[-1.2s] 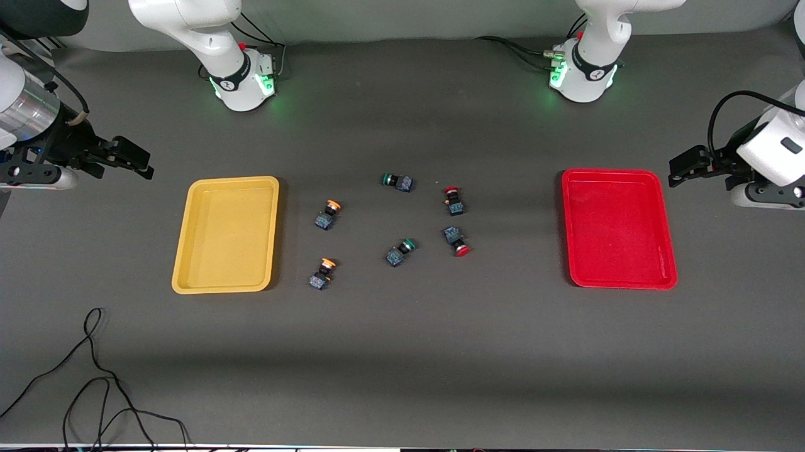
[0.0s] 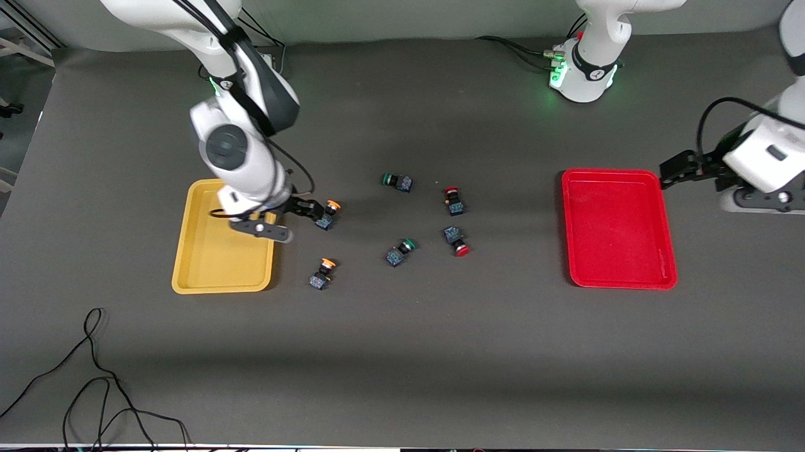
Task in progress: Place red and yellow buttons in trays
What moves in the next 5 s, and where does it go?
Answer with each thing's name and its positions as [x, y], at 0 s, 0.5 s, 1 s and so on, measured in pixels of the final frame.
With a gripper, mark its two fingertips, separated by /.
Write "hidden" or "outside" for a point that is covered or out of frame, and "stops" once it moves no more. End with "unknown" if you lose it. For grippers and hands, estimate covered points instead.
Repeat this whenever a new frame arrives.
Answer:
yellow-capped button: [327, 215] [327, 215] [325, 215] [282, 215] [239, 216] [216, 216] [226, 217] hidden hidden [230, 217] [230, 217]
red-capped button: [453, 201] [453, 201] [453, 201] hidden hidden hidden hidden hidden [599, 230] [591, 236] [591, 236]
robot's left gripper: [662, 185]/[714, 186] [536, 180]/[582, 177] [440, 160]/[481, 156] [435, 197]/[469, 190] [440, 213]/[470, 205] [449, 214]/[462, 211] [468, 213]/[483, 211] [579, 221]/[596, 220] [591, 242]/[606, 242] [587, 245]/[616, 245] [566, 248]/[604, 241]
robot's right gripper: [279, 210]/[314, 218] [309, 209]/[339, 219] [311, 213]/[337, 222] [314, 222]/[326, 226] [241, 222]/[256, 227] [211, 217]/[224, 223] [203, 222]/[230, 234] [266, 256]/[298, 269] [302, 276]/[331, 291] [300, 274]/[328, 290] [306, 279]/[323, 289]

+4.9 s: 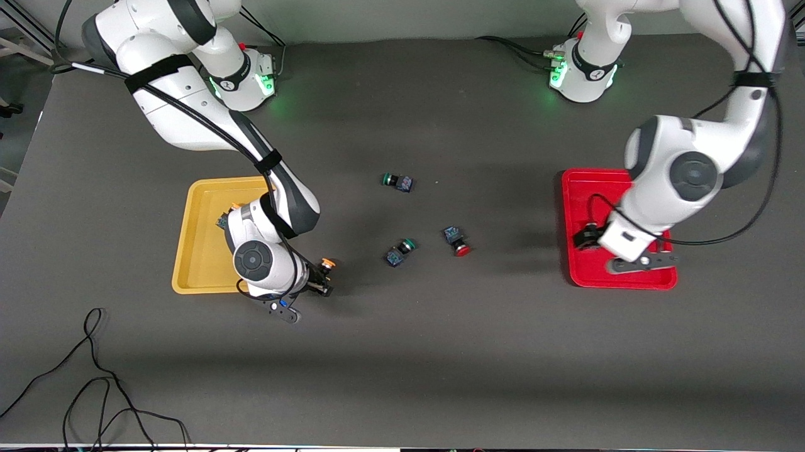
yellow-capped button: [322, 274] [309, 274] [230, 272] [234, 271] stops
red-capped button: [455, 240] [455, 240] hidden hidden hidden [593, 220] [613, 227] [634, 234] stops
robot's left gripper: [583, 247]/[621, 242] [483, 249]/[513, 230] [443, 261]/[468, 242] [451, 261]/[461, 253] [486, 248]/[500, 242] [625, 234]/[642, 232] [625, 247]/[640, 247] [634, 248]/[669, 247] [680, 209]/[725, 209] [681, 175]/[733, 178] [670, 184]/[721, 186]
robot's right gripper: [305, 278]/[325, 289] [295, 282]/[308, 289] [219, 280]/[232, 286] [219, 274]/[233, 279] [208, 269]/[238, 283] [153, 249]/[189, 261] [92, 207]/[136, 210] [97, 199]/[142, 200] stops

